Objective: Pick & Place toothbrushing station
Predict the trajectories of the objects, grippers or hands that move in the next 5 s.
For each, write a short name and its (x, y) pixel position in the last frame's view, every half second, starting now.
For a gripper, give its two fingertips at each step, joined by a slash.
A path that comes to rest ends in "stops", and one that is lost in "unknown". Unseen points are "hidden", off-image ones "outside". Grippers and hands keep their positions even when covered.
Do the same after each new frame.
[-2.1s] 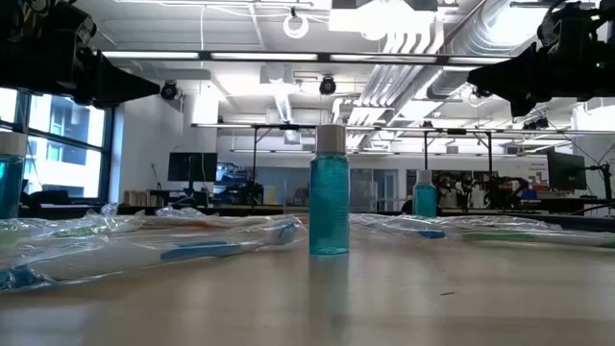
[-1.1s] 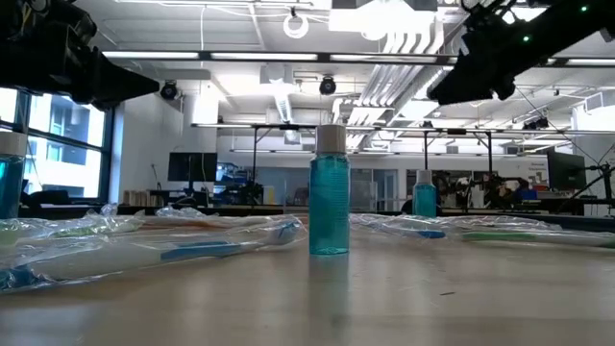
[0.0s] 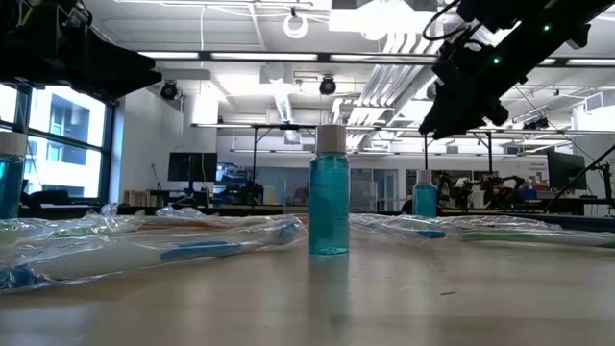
small blue mouthwash bottle: (424, 195) (424, 195) (424, 195) (423, 195) (423, 195) (425, 195) (400, 156) (358, 100) hidden hidden hidden
robot's left gripper: (162, 75)/(155, 63) (162, 76)/(155, 63) (162, 76)/(155, 64) (162, 79)/(155, 67) (162, 79)/(155, 67) (162, 80)/(155, 69) (162, 83)/(155, 72) (161, 86)/(154, 76) stops
robot's right gripper: (422, 136)/(435, 142) (428, 156)/(443, 163) (416, 177)/(429, 182) (414, 181)/(425, 184) (418, 182)/(423, 184) (420, 181)/(424, 181) (395, 134)/(399, 134) (354, 84)/(358, 85) (334, 132)/(340, 133) (329, 153)/(334, 154) (325, 171)/(331, 171)

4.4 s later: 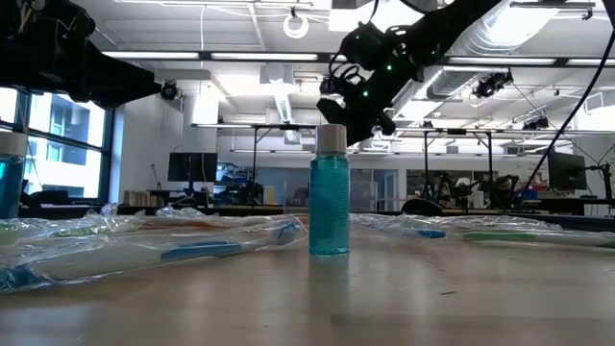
robot's right gripper: (329, 150)/(335, 150) (326, 170)/(332, 171) (324, 171)/(329, 173) (328, 176)/(334, 177) (335, 181)/(341, 182) (332, 181)/(344, 182) (332, 172)/(344, 173) (340, 117)/(353, 118) (438, 128)/(453, 126) (451, 167)/(453, 168) (435, 183)/(432, 182)

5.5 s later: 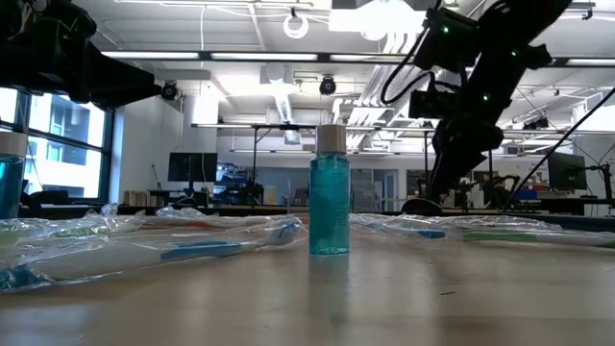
plastic-wrapped purple and white toothbrush: (485, 223) (485, 223) (485, 223) (489, 223) (482, 215) (458, 186) (432, 147) (406, 108) (378, 92) (360, 115) (361, 138)
robot's right gripper: (434, 198)/(432, 196) (433, 209)/(432, 205) (430, 240)/(431, 233) (430, 241)/(430, 238) (420, 232)/(420, 231) (403, 175)/(403, 174) (393, 90)/(394, 90) (382, 26)/(382, 26) (372, 66)/(372, 67) (350, 75)/(350, 76) (350, 113)/(350, 114)

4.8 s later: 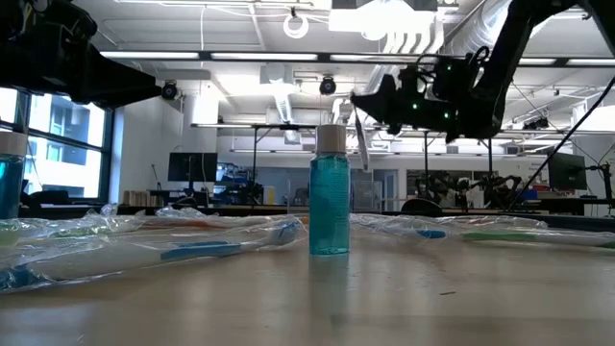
plastic-wrapped purple and white toothbrush: (360, 133) (362, 146) (357, 153) (355, 158) (354, 165) (354, 171) (355, 174) (358, 177) stops
robot's right gripper: (350, 103)/(350, 104) (351, 113)/(351, 113) (343, 119)/(344, 120) (339, 128)/(339, 128) (327, 129)/(328, 129) (327, 138)/(327, 138) (328, 137)/(329, 137) (329, 146)/(330, 146) (331, 154)/(335, 155) (335, 150)/(347, 151) (363, 117)/(373, 120)

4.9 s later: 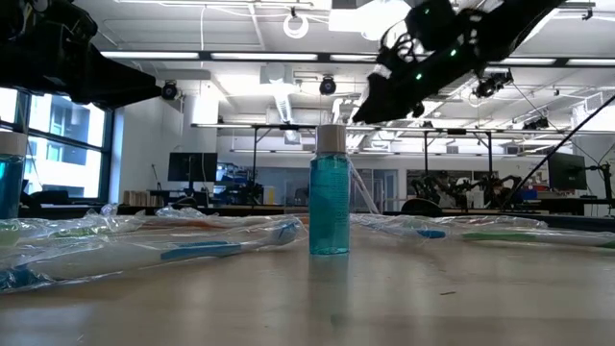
robot's right gripper: (354, 120)/(365, 122) (411, 131)/(419, 138) (461, 108)/(455, 135) (450, 112)/(444, 135) (423, 108)/(410, 129) (409, 40)/(377, 67) (369, 69)/(336, 86) (374, 104)/(333, 119) (363, 121)/(321, 139) (363, 127)/(322, 144) (359, 122)/(315, 142)

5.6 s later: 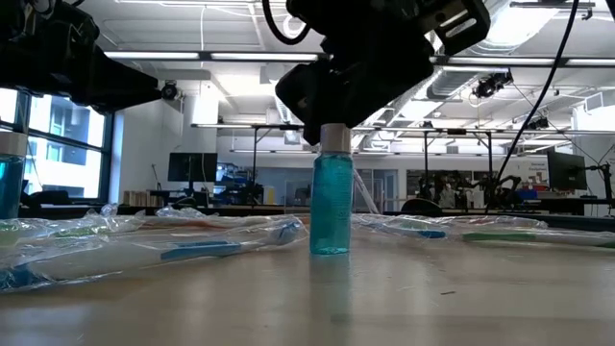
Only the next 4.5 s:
small blue mouthwash bottle: (332, 190) (327, 190) (323, 190) (328, 160) (333, 113) (337, 81) (333, 115) (331, 142) (334, 151) (338, 155)
robot's right gripper: (349, 117)/(317, 133) (340, 177)/(316, 184) (327, 180)/(313, 184) (328, 161)/(319, 160) (341, 79)/(340, 79) (330, 81)/(334, 82) (324, 114)/(328, 115) (324, 139)/(328, 139) (329, 147)/(334, 147) (330, 159)/(334, 159)

